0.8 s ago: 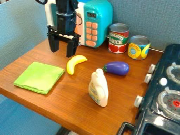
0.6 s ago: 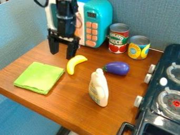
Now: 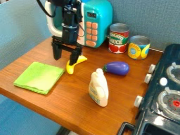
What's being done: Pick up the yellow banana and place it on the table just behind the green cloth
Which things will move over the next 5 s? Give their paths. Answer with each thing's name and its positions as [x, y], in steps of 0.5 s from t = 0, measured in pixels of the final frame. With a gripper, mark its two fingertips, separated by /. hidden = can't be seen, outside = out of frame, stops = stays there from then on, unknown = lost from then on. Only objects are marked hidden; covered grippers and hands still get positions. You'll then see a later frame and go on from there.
yellow banana: [74, 63] [75, 63] [76, 63] [72, 58] [64, 44] [55, 47] [49, 49] [47, 51] [47, 52] [49, 52] [49, 52]
black robot gripper: [57, 59]/[71, 65] [63, 63]/[76, 67] [68, 66]/[79, 69] [65, 61]/[74, 64] [57, 48]/[66, 50] [48, 50]/[57, 52] [42, 52]/[51, 55] [38, 54]/[49, 57] [37, 56]/[52, 59] [45, 47]/[60, 49] [62, 39]/[77, 44]

